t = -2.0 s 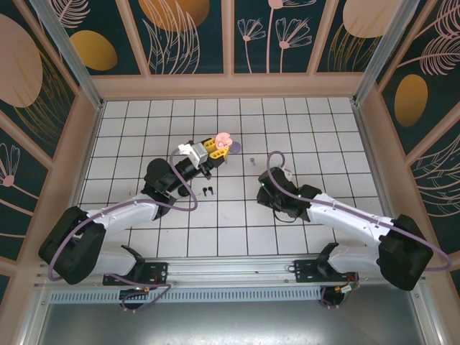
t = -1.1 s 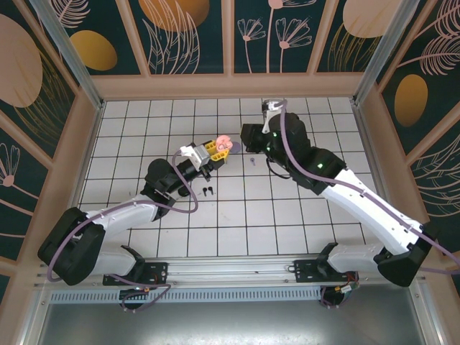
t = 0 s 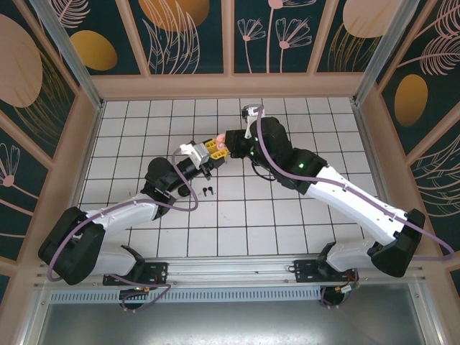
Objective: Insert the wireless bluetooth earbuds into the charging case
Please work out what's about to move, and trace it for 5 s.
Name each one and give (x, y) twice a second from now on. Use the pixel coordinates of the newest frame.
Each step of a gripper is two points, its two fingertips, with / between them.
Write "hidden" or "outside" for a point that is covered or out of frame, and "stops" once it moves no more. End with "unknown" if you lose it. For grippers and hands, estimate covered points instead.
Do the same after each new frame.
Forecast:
pink charging case: (223, 142) (224, 142) (222, 139) (220, 136) stops
robot's left gripper: (225, 143)/(228, 148) (225, 144)/(228, 149) (225, 144)/(229, 149) (219, 134)/(223, 138) (219, 134)/(223, 139) (219, 134)/(223, 139) (220, 135)/(224, 140) stops
robot's right gripper: (228, 133)/(232, 133) (228, 136)/(232, 136) (229, 135)/(232, 134) (231, 126)/(235, 126) (227, 128)/(230, 127) (225, 128)/(229, 128) (229, 124)/(232, 124) (225, 125)/(228, 125) (224, 126)/(227, 126) stops

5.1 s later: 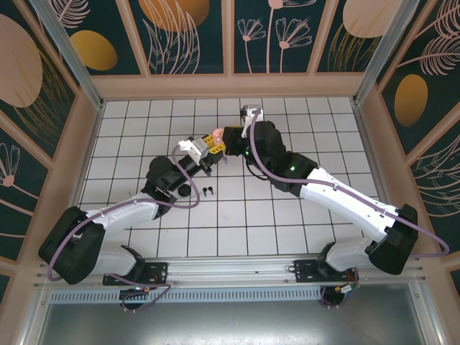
robot's right gripper: (227, 129)/(229, 129) (229, 130)/(231, 130) (226, 131)/(228, 131) (226, 132)/(228, 131) (223, 132)/(225, 132) (223, 133)/(227, 133) (223, 133)/(227, 133) (220, 132)/(227, 132) (217, 129)/(233, 129) (226, 119)/(235, 119) (224, 129)/(226, 129)

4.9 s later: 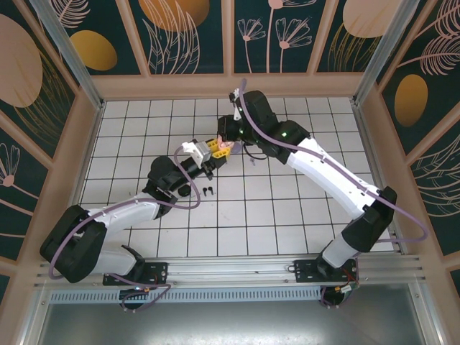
pink charging case: (224, 142) (226, 142) (216, 145) (211, 148) (209, 151) (207, 153) hidden hidden (207, 153) stops
robot's left gripper: (226, 142)/(229, 147) (225, 140)/(229, 144) (213, 143)/(216, 143) (210, 157)/(213, 156) (205, 153)/(211, 152) (186, 139)/(195, 137) (141, 131)/(158, 124) (121, 135)/(141, 123) stops
robot's right gripper: (220, 125)/(223, 125) (249, 137)/(254, 138) (248, 151)/(259, 153) (245, 155)/(256, 158) (242, 156)/(256, 159) (218, 159)/(235, 160) (182, 178)/(200, 177) (177, 182)/(194, 184) (176, 189)/(191, 191) (178, 190)/(190, 190) (178, 191)/(193, 190)

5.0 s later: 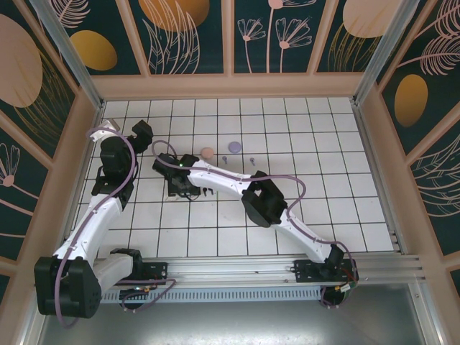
black charging case: (184, 190) (185, 190) (183, 184) (202, 152) (201, 138) (193, 141) (193, 141) (193, 141) (193, 141) (193, 140) (200, 141)
robot's left gripper: (122, 136)/(141, 123) (122, 136)/(142, 122) (126, 131)/(145, 120) (151, 149)/(165, 143) (179, 154)/(186, 152) (185, 148)/(190, 148) (189, 146)/(193, 146) (190, 146)/(193, 145) (190, 144)/(193, 144) (192, 143)/(192, 143) (196, 141)/(197, 141)
robot's right gripper: (178, 191)/(193, 190) (180, 190)/(192, 190) (178, 182)/(189, 182) (209, 139)/(219, 143) (198, 133)/(207, 139) (190, 137)/(199, 143) (189, 138)/(198, 144) (189, 138)/(198, 143) (188, 138)/(197, 143) (188, 136)/(199, 143) (215, 117)/(230, 128)

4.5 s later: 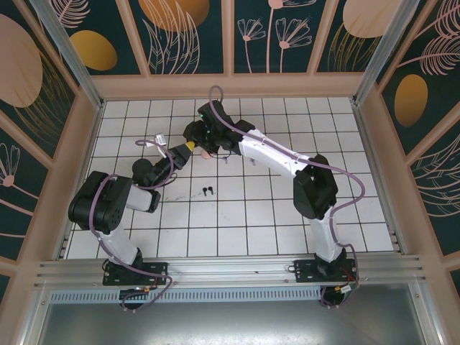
black charging case: (193, 140) (200, 141) (207, 143) (213, 144) (214, 145) (215, 145) (217, 144) (219, 146) (225, 144) (231, 142) (238, 143)
robot's left gripper: (192, 143)/(193, 143) (196, 140)/(197, 141) (206, 141)/(207, 141) (210, 147)/(211, 148) (211, 147)/(212, 148) (212, 148)/(213, 149) (214, 147)/(214, 148) (216, 148)/(216, 150) (216, 148)/(216, 149) (216, 139)/(219, 143) (222, 122)/(226, 129)
robot's right gripper: (188, 135)/(199, 143) (216, 117)/(231, 128) (229, 151)/(243, 149) (216, 153)/(228, 149) (223, 145)/(234, 142) (228, 153)/(236, 151) (225, 150)/(229, 149) (224, 147)/(228, 146) (225, 147)/(226, 147) (229, 143)/(229, 143) (247, 143)/(247, 143)

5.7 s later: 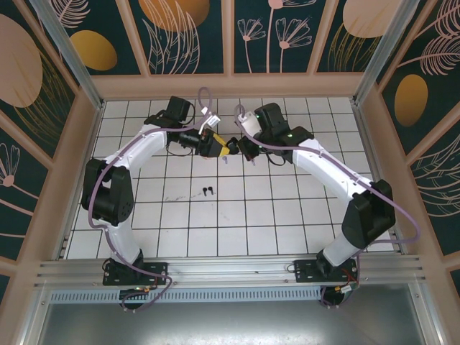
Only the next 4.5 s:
black charging case: (232, 146) (231, 147) (229, 147) (228, 148) (200, 138) (172, 128) (149, 119) stops
robot's left gripper: (227, 147)/(228, 151) (227, 150)/(228, 154) (228, 151)/(228, 153) (227, 151)/(227, 153) (200, 124)/(202, 126) (166, 119)/(170, 120) (151, 122)/(155, 122) stops
robot's right gripper: (240, 145)/(240, 145) (236, 147)/(236, 147) (235, 147)/(236, 147) (237, 142)/(247, 136) (228, 170)/(238, 167) (199, 184)/(208, 182) (198, 189)/(206, 187) (200, 191)/(208, 189) stops

